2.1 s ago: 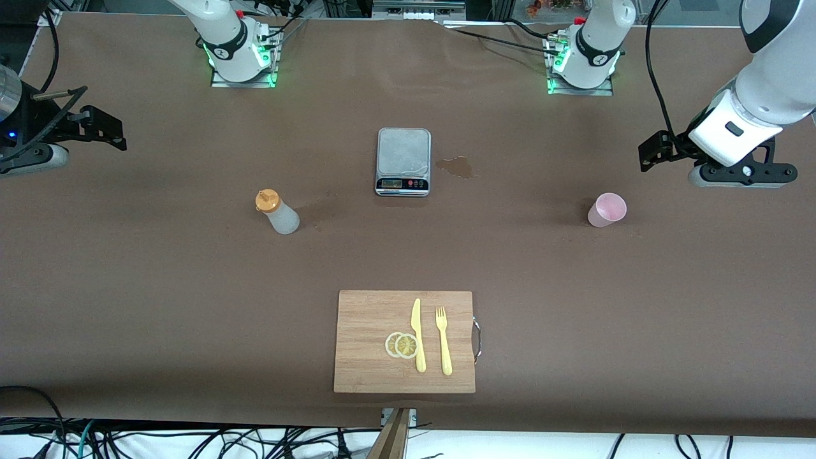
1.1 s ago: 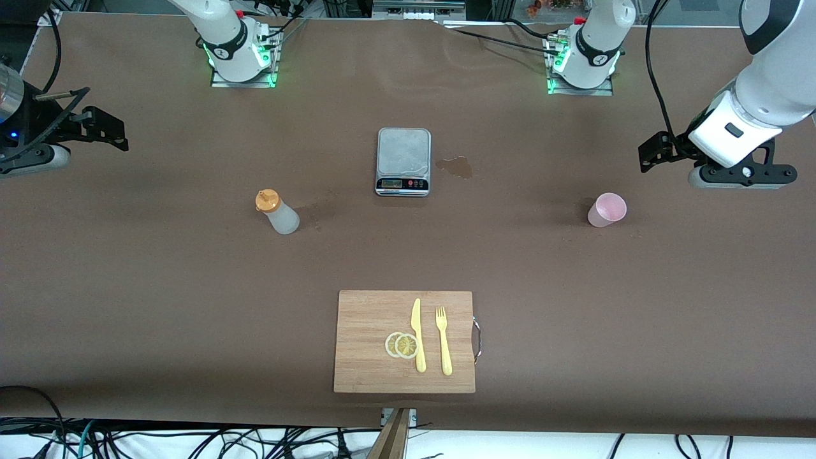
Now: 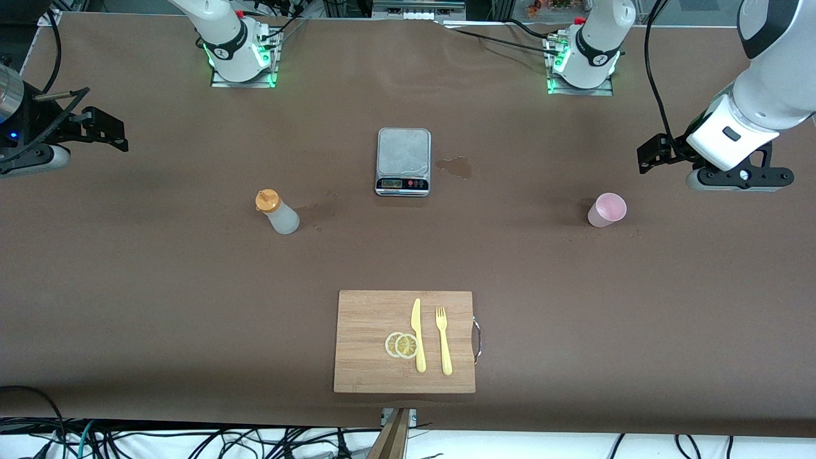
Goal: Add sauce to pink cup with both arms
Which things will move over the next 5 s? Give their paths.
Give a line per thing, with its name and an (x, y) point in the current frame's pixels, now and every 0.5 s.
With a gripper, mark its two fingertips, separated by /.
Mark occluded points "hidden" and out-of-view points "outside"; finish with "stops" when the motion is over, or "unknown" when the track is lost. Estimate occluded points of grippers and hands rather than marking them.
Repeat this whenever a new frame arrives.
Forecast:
pink cup: (607, 210) (607, 210) (607, 210) (607, 210) (607, 210) (606, 211) (601, 211) (555, 197) (456, 154) (412, 144) (403, 154)
robot's left gripper: (642, 168)/(691, 169) (642, 169)/(690, 170) (640, 170)/(688, 170) (625, 196)/(667, 199) (623, 203)/(659, 210) (619, 208)/(636, 212) (622, 212)/(623, 213) (573, 197)/(574, 197) (470, 145)/(471, 145) (430, 140)/(431, 140) (413, 146)/(424, 146)

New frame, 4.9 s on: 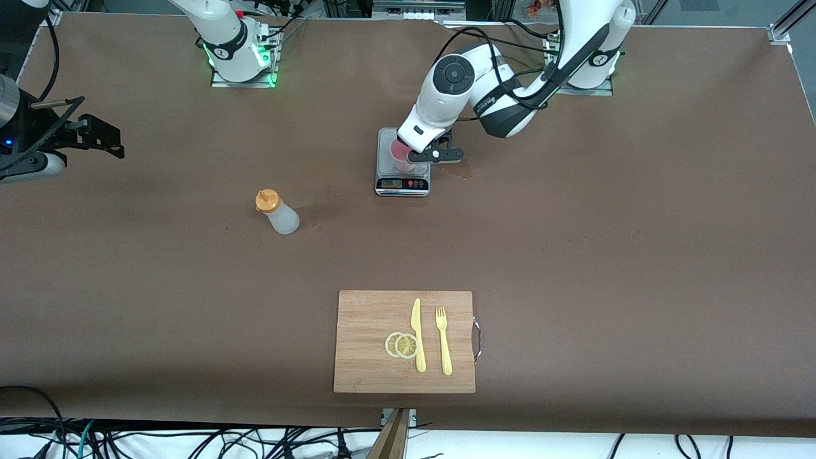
robot's left gripper: (415, 145)/(421, 145) (420, 142)/(449, 139) (484, 157)/(527, 151) (564, 183)/(610, 184) (633, 181)/(681, 186) (639, 164)/(686, 169) stops

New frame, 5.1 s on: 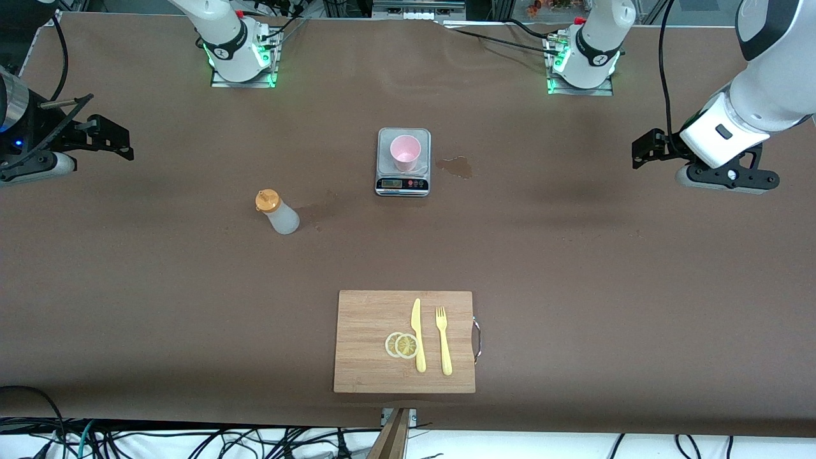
robot's right gripper: (76, 165)/(129, 156) (76, 165)/(129, 156) (76, 166)/(129, 156) (76, 166)/(128, 156) (75, 169)/(128, 159) (117, 182)/(164, 165) (158, 206)/(181, 165) (193, 232)/(196, 191) (225, 228)/(221, 192) (249, 215)/(244, 182) (259, 220)/(256, 187)

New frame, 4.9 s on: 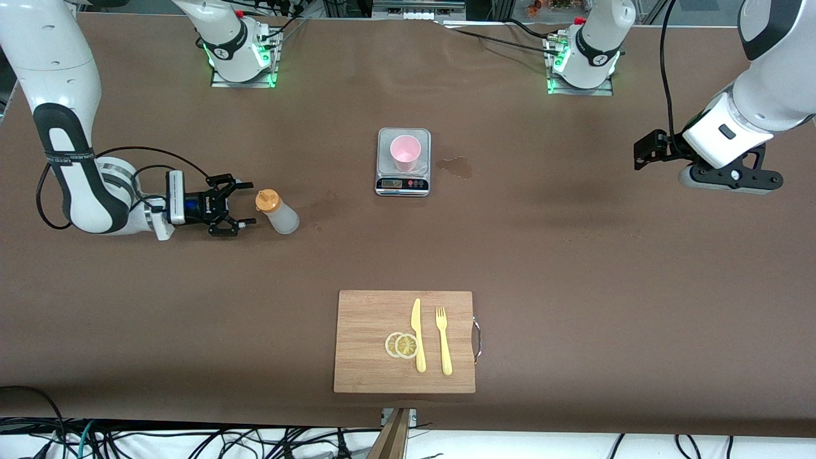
sauce bottle with orange cap: (278, 213) (278, 213) (278, 213) (279, 214) (270, 220) (274, 204) (318, 177) (337, 158) (337, 147) (339, 142) (344, 137)
robot's right gripper: (256, 219)/(253, 186) (278, 224)/(275, 191) (288, 226)/(286, 194) (295, 220)/(294, 199) (288, 225)/(287, 215) (290, 212)/(290, 204) (334, 185)/(334, 177) (345, 169)/(346, 162) (352, 159)/(353, 152) (349, 156)/(350, 149) (355, 150)/(356, 144)

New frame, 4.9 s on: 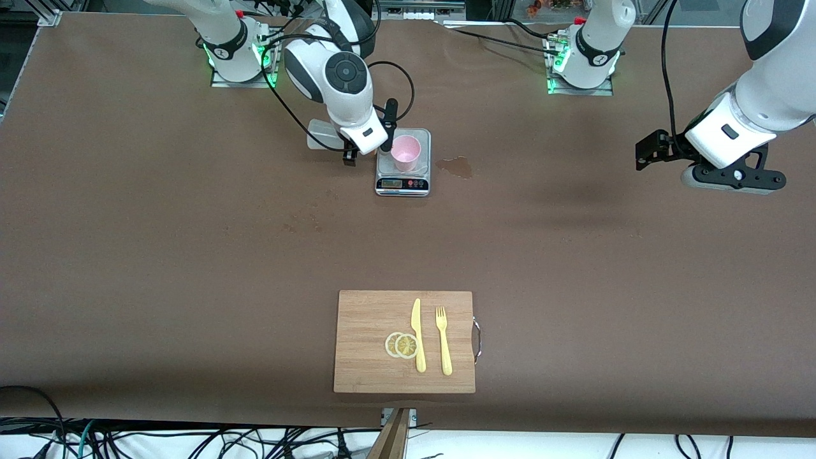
sauce bottle with orange cap: (343, 138) (346, 136) (347, 136) (348, 134) (346, 136) (339, 146) (270, 171) (189, 200) (189, 222) (222, 241) (250, 257)
robot's right gripper: (353, 152)/(354, 145) (353, 148)/(354, 141) (354, 148)/(355, 141) (356, 151)/(357, 145) (362, 145)/(363, 138) (352, 152)/(353, 145) (297, 181)/(298, 173) (206, 206)/(207, 197) (181, 238)/(182, 230) (232, 261)/(232, 253) (269, 256)/(268, 249)

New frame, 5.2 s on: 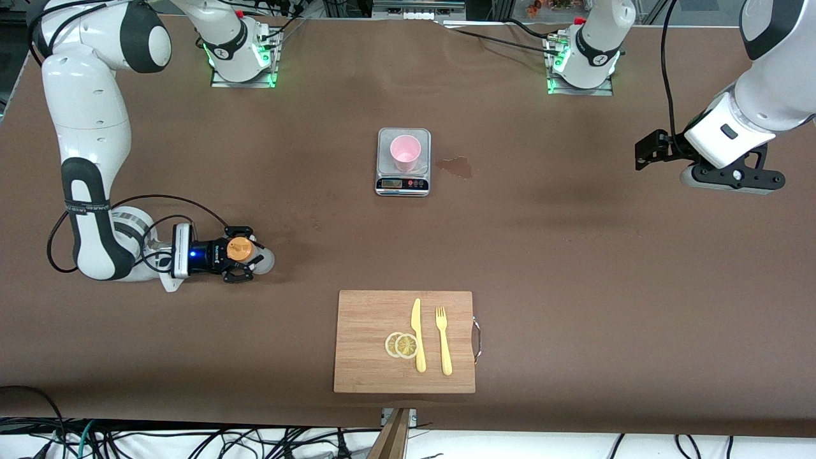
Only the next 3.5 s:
robot's right gripper: (268, 256)/(268, 246) (254, 271)/(255, 235) (195, 270)/(198, 234) (134, 261)/(144, 220) (61, 203)/(102, 167) (64, 168)/(118, 157) (57, 158)/(112, 150) (37, 153)/(96, 146)

